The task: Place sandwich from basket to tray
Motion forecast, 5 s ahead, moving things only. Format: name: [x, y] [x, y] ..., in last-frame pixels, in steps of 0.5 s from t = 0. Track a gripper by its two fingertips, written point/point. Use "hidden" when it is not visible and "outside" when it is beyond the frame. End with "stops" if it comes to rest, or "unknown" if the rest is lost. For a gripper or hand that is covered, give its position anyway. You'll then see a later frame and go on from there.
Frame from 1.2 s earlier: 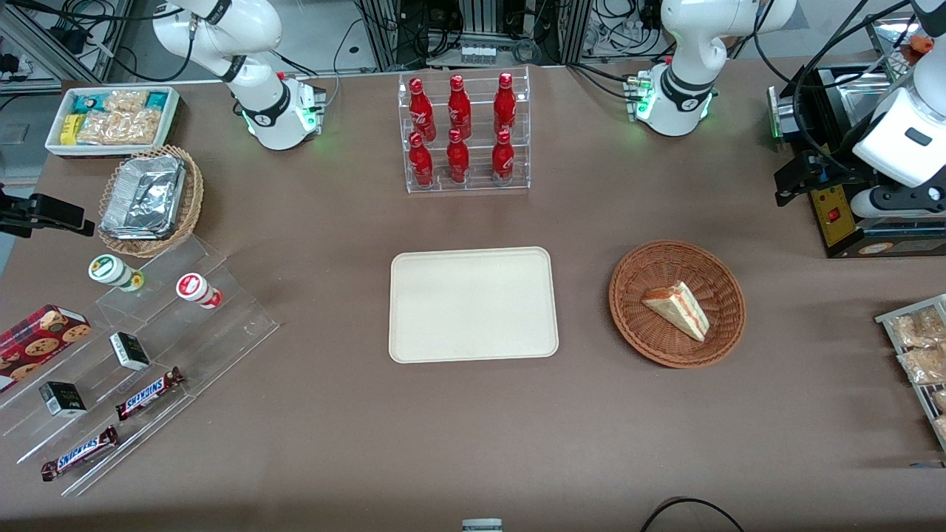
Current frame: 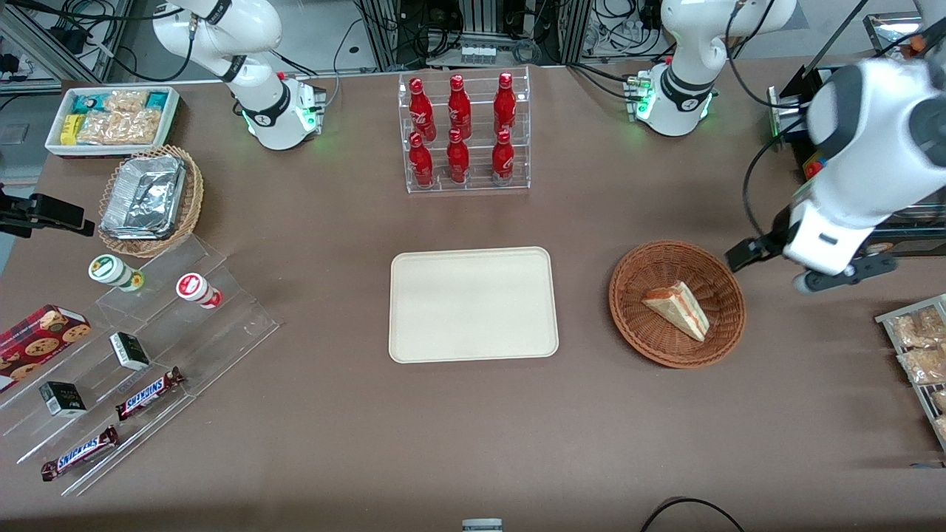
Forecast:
triangular sandwich: [677, 309] [677, 309] [677, 310] [680, 313] [677, 309] [618, 298] [518, 296] [475, 303] stops
gripper: [734, 268]/[781, 254] [683, 294]/[715, 271] [670, 301]/[699, 279] [670, 303]/[689, 289] [684, 301]/[693, 294] [616, 272]/[624, 270] [510, 261]/[517, 261] [472, 275]/[478, 275] [470, 282]/[479, 282] [456, 283]/[493, 284] [529, 274]/[579, 265]

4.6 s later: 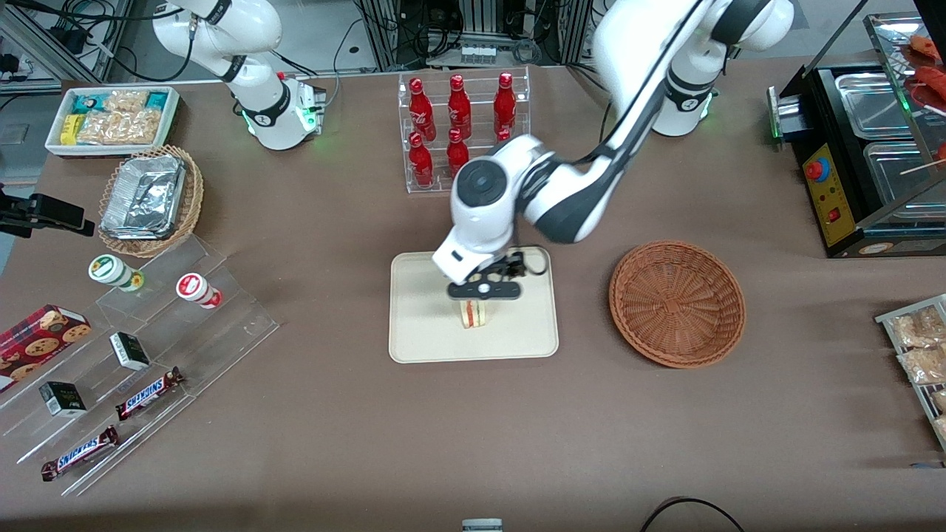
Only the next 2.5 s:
gripper: [464, 281]/[507, 280] [562, 271]/[614, 260] [701, 222]/[761, 218] [783, 194]/[846, 196] [781, 195]/[843, 200] [789, 204]/[854, 209]

